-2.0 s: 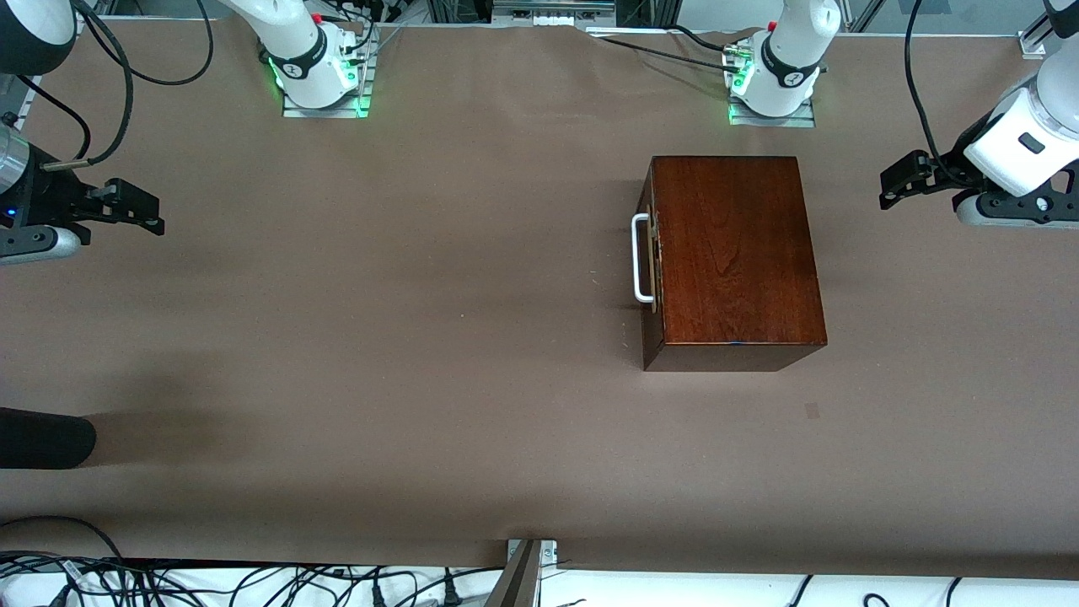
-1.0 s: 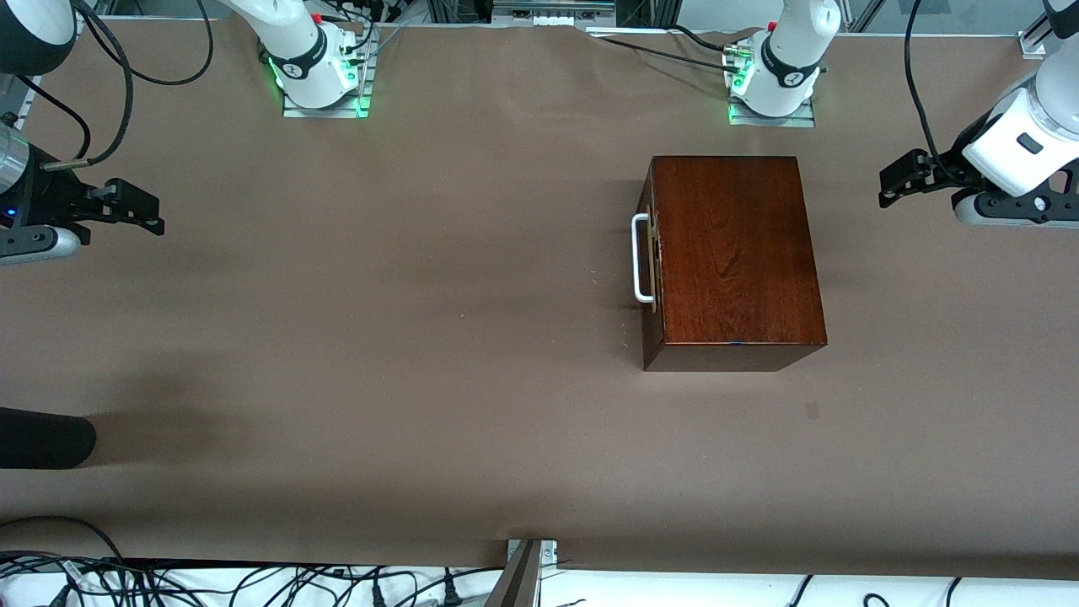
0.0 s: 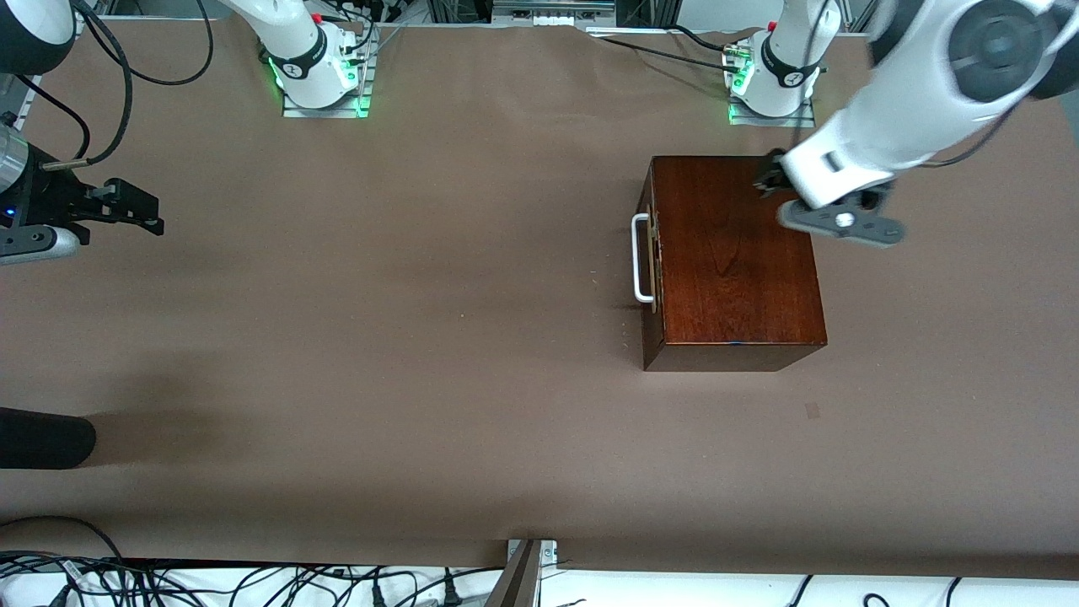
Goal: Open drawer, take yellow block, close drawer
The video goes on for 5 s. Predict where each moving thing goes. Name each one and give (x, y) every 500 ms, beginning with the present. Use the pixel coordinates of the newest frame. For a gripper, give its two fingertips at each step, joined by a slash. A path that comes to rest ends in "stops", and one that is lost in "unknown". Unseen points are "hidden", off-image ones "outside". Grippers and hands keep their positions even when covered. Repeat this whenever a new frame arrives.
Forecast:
wooden drawer with white handle: (720, 260) (720, 260) (720, 260) (720, 260) (720, 260) (719, 260) (716, 260) (713, 260) (693, 260) (675, 260) (670, 260)
robot's left gripper: (762, 191)/(824, 205) (597, 197)/(653, 206) (558, 217)/(608, 222) (590, 248)/(639, 251) (602, 260)/(648, 259) (601, 262)/(647, 259) (598, 259)/(642, 255) (592, 260)/(636, 255) (568, 264)/(612, 260) (548, 260)/(593, 257) (544, 261)/(589, 258)

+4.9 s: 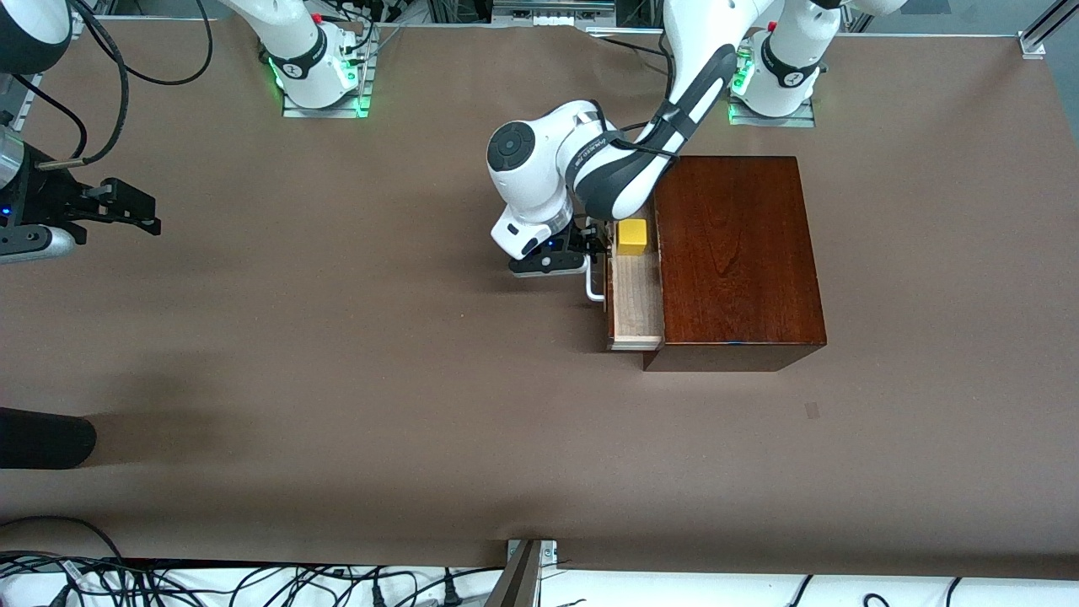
robot's left gripper: (547, 261)/(591, 258) (534, 263)/(581, 260) (537, 247)/(587, 242) (604, 232)/(664, 233) (710, 227)/(779, 231) (813, 221)/(880, 225) (845, 225)/(908, 231) (864, 229)/(927, 237) (881, 221)/(948, 227) (885, 213)/(952, 218) (884, 213)/(952, 219)
robot's right gripper: (87, 236)/(155, 228) (87, 236)/(155, 228) (88, 237)/(155, 229) (88, 237)/(155, 229) (98, 239)/(165, 230) (176, 246)/(238, 228) (333, 220)/(384, 182) (527, 199)/(551, 156) (602, 204)/(615, 161) (623, 230)/(628, 189) (615, 247)/(614, 207)

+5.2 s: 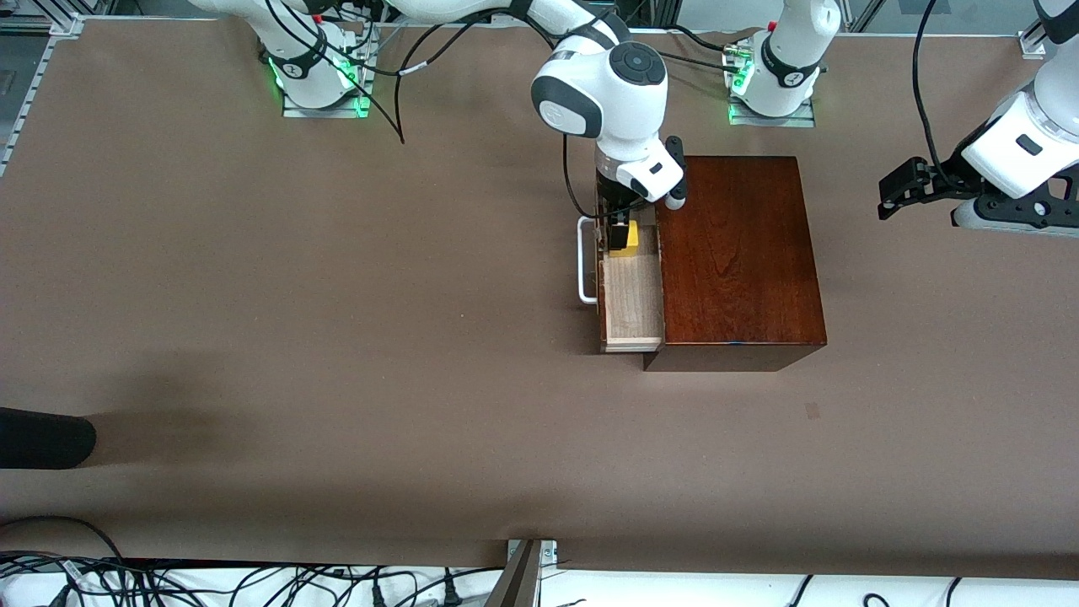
yellow block: (624, 238) (624, 238) (622, 236) (547, 251) (473, 266) (398, 281) (295, 292) (260, 303) (275, 296) (294, 293) (301, 292)
robot's left gripper: (882, 212)/(950, 218) (882, 212)/(950, 218) (882, 212)/(950, 218) (880, 211)/(948, 218) (880, 211)/(948, 218) (863, 193)/(928, 202) (738, 160)/(793, 185) (596, 206)/(634, 249) (533, 213)/(541, 262) (559, 243)/(555, 288) (582, 252)/(579, 297)
robot's right gripper: (615, 249)/(614, 209) (619, 256)/(618, 217) (615, 250)/(615, 227) (621, 215)/(624, 189) (539, 232)/(553, 202) (377, 292)/(405, 263) (255, 290)/(286, 269) (242, 304)/(270, 291) (262, 290)/(288, 286) (283, 288)/(308, 288) (284, 289)/(317, 289)

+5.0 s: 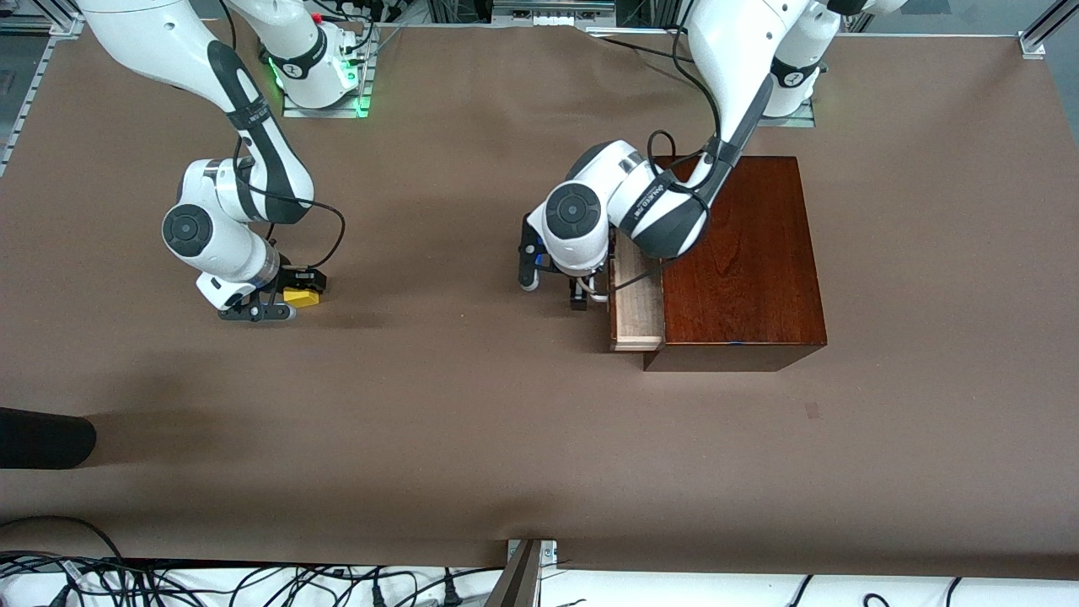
wooden drawer with white handle: (674, 260) (704, 260) (717, 260) stops
robot's left gripper: (584, 252)/(581, 297) (614, 250)/(613, 296) (629, 254)/(631, 301) (618, 244)/(628, 292) (643, 212)/(681, 254) (698, 228)/(749, 265) (780, 259)/(843, 290) (800, 257)/(873, 269) (880, 256)/(951, 259) (901, 228)/(969, 229) (895, 218)/(963, 219)
robot's right gripper: (283, 289)/(317, 289) (244, 293)/(291, 293) (183, 256)/(239, 255) (144, 214)/(205, 211) (116, 201)/(183, 199) (120, 193)/(186, 192) stops

